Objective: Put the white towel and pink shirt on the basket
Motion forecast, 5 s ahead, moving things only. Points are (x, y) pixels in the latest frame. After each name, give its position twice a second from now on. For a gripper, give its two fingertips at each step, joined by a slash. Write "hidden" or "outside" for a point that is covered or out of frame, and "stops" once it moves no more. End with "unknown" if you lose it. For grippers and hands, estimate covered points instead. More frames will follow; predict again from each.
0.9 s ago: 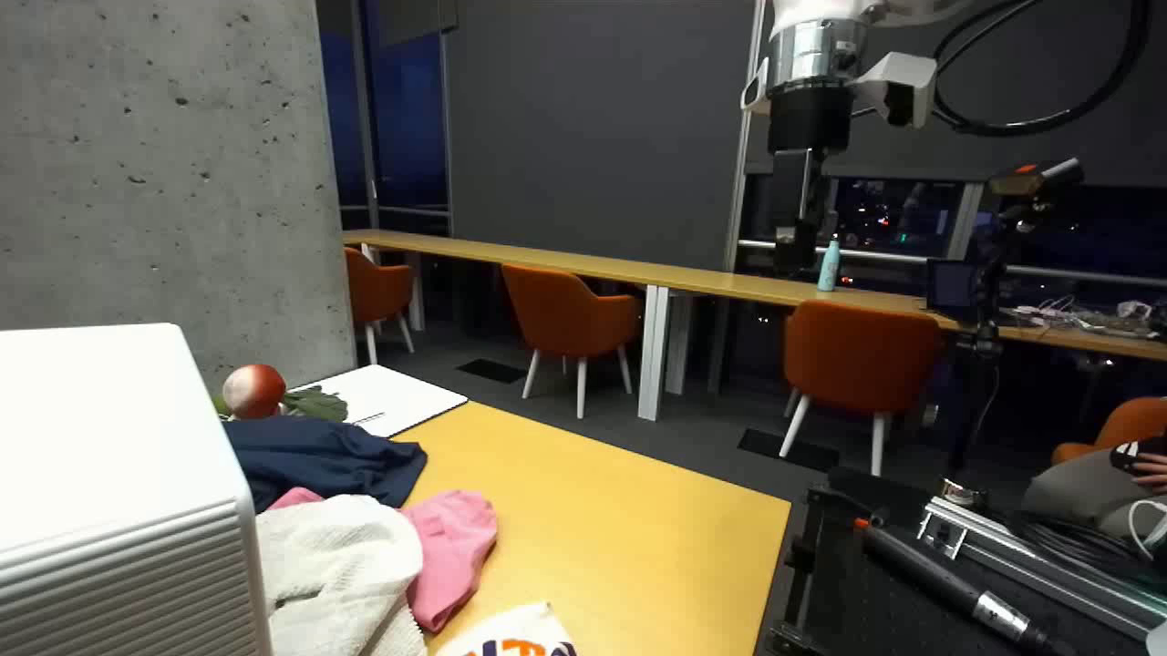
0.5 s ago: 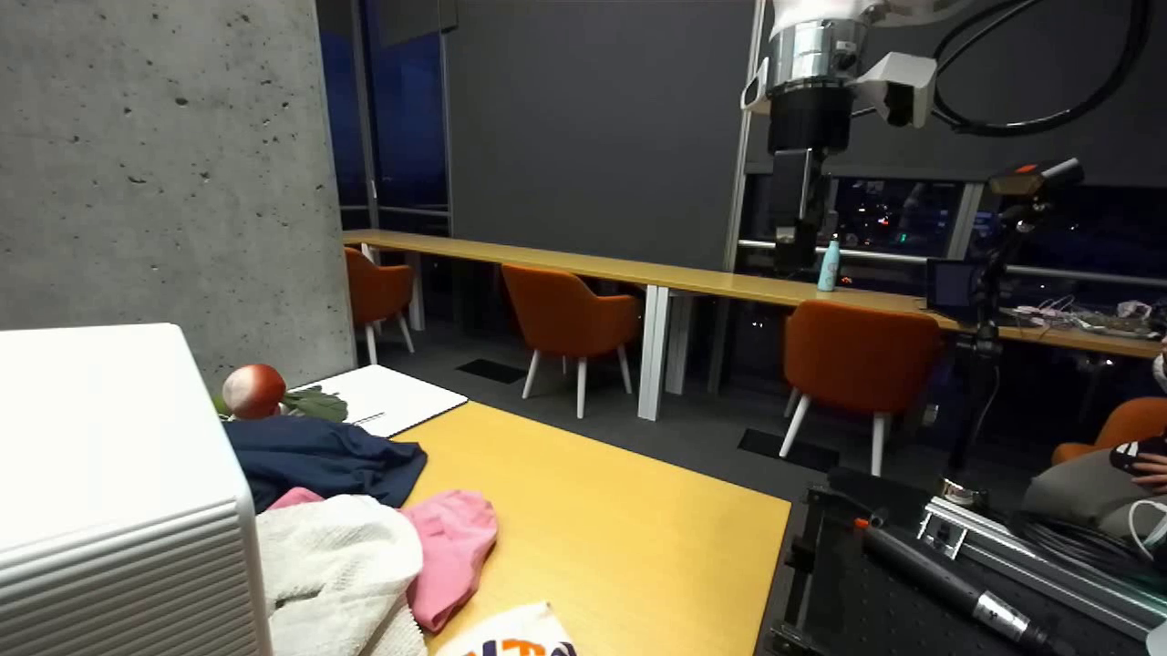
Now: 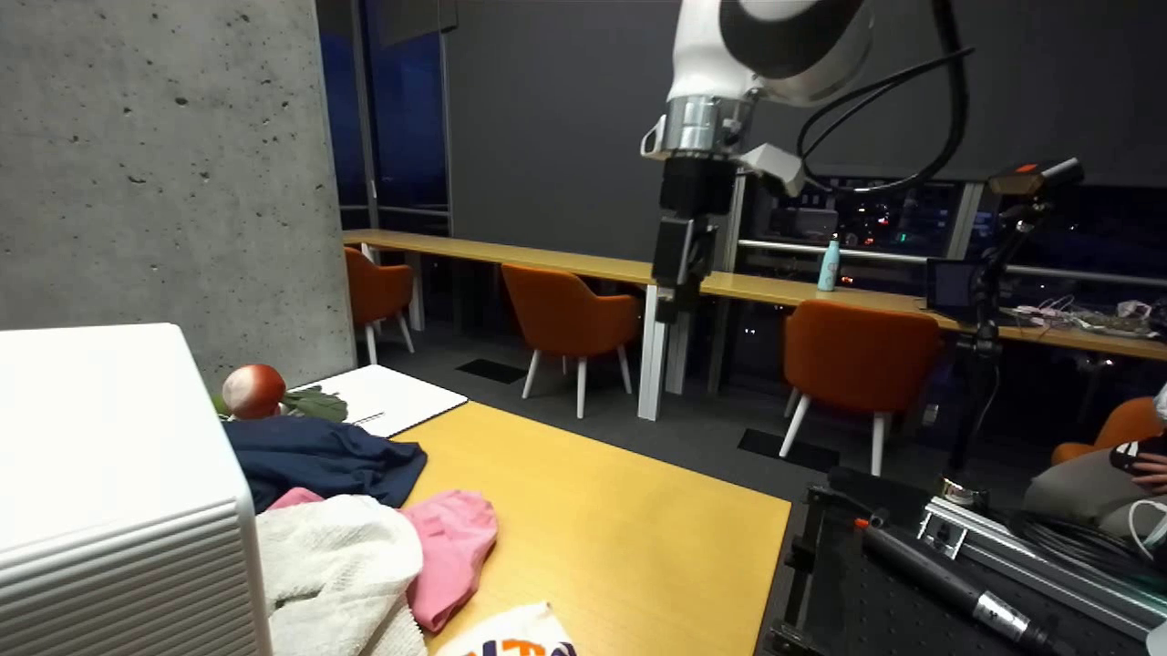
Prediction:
white towel: (334, 583) (334, 583) (334, 583) (334, 585) (334, 586) (349, 562) (375, 521) (358, 479) (313, 437) (268, 395) (190, 371)
pink shirt: (401, 548) (401, 548) (401, 548) (400, 550) (400, 552) (403, 535) (410, 506) (391, 459) (355, 402) (320, 345) (221, 298)
gripper: (683, 312)/(664, 324) (557, 386)/(527, 409) (465, 452)/(426, 485) (419, 507)/(375, 550) (406, 544)/(372, 581) (419, 530)/(410, 540) (440, 446)/(437, 448) (361, 343)/(357, 344) (301, 283)/(296, 284) (249, 213)/(243, 213) (114, 153)/(106, 151)

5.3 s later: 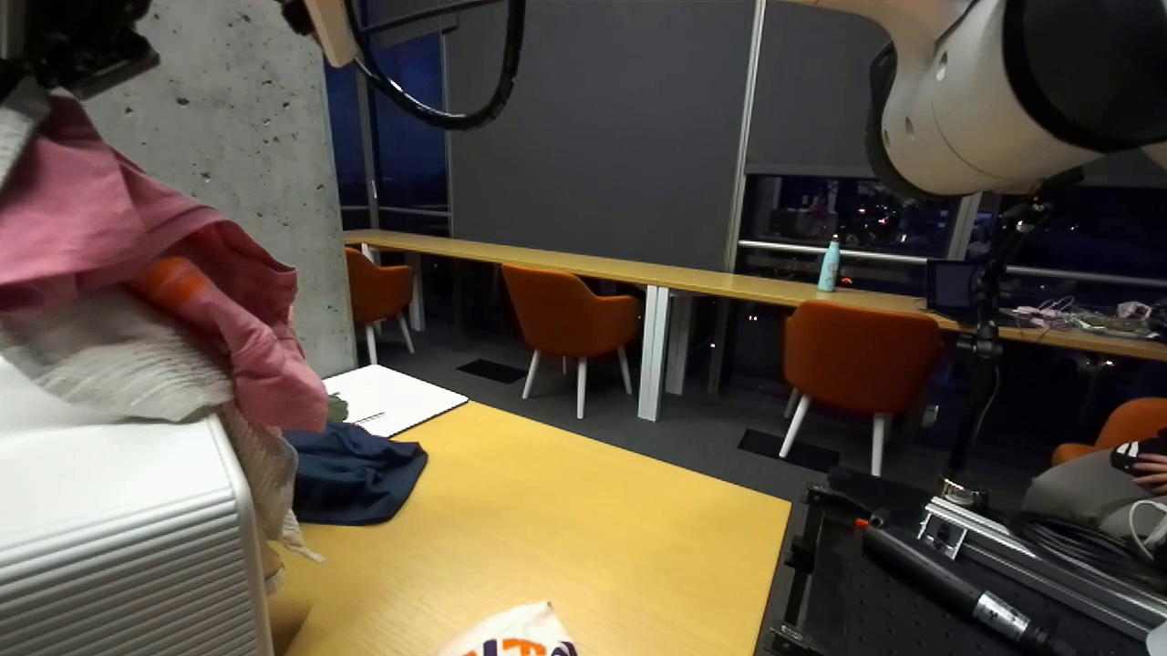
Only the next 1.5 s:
white towel: (137, 355) (133, 440) (144, 496) (155, 516)
pink shirt: (151, 268) (144, 314) (157, 366) (160, 384)

